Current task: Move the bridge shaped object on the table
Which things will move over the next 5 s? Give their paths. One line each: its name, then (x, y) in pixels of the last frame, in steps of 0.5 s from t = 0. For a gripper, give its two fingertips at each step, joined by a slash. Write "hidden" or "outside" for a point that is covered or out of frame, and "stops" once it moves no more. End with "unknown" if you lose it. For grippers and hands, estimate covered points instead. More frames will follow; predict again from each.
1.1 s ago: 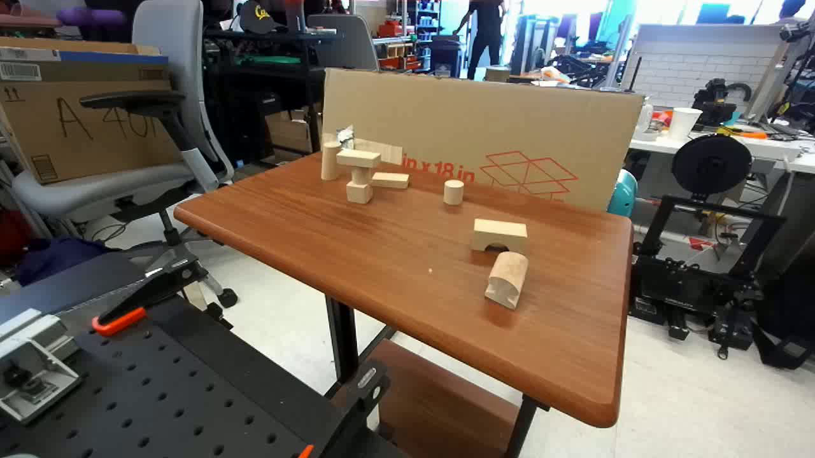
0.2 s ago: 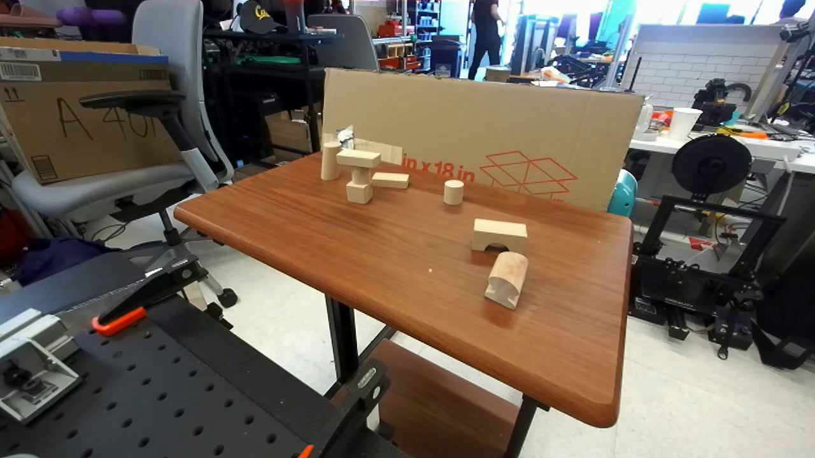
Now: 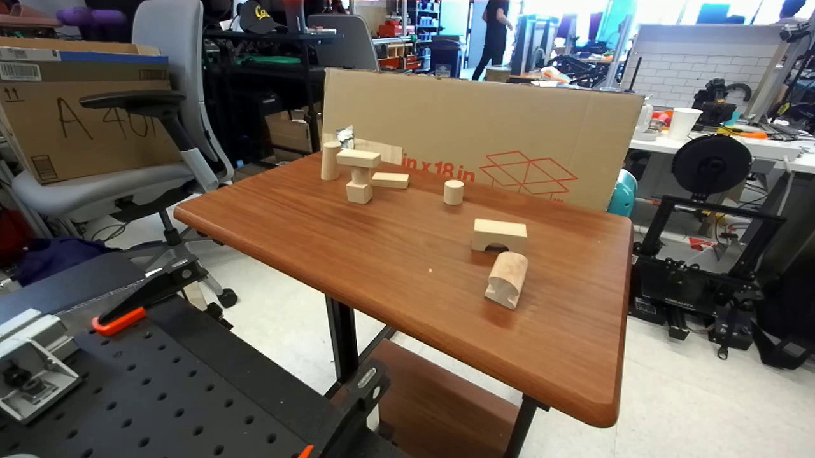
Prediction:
wooden bridge-shaped block: (499, 237) (499, 237) (499, 237) (499, 237) (499, 237) (499, 237) (501, 237) (504, 237) (499, 232) (486, 223) (432, 218)
gripper: outside outside outside (561, 85)/(467, 92) (553, 148)/(473, 150) (542, 193)/(468, 189) (545, 229)/(470, 222) (538, 252)/(467, 243) (529, 251)/(478, 245) (516, 238)/(464, 235) (457, 241)/(405, 235)

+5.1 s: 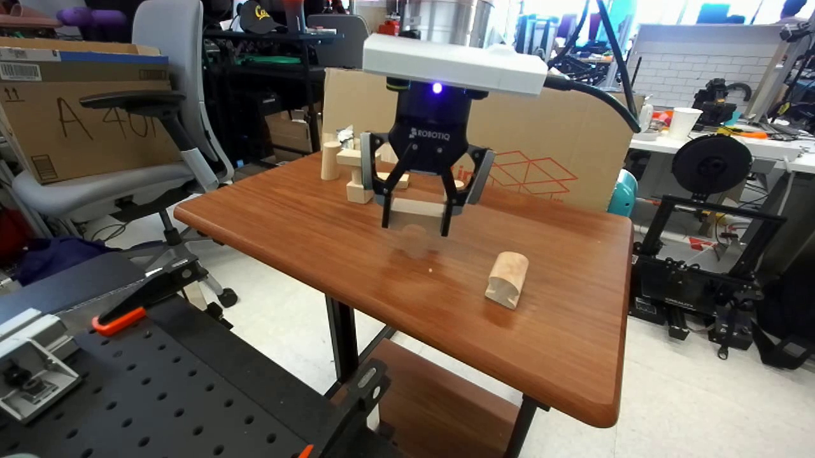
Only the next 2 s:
wooden bridge-shaped block: (415, 216) (379, 210) (374, 224) stops
gripper: (440, 235)/(389, 228) (400, 229)/(353, 217) (389, 245)/(346, 230) (407, 239)/(348, 219) (446, 172)/(377, 155)

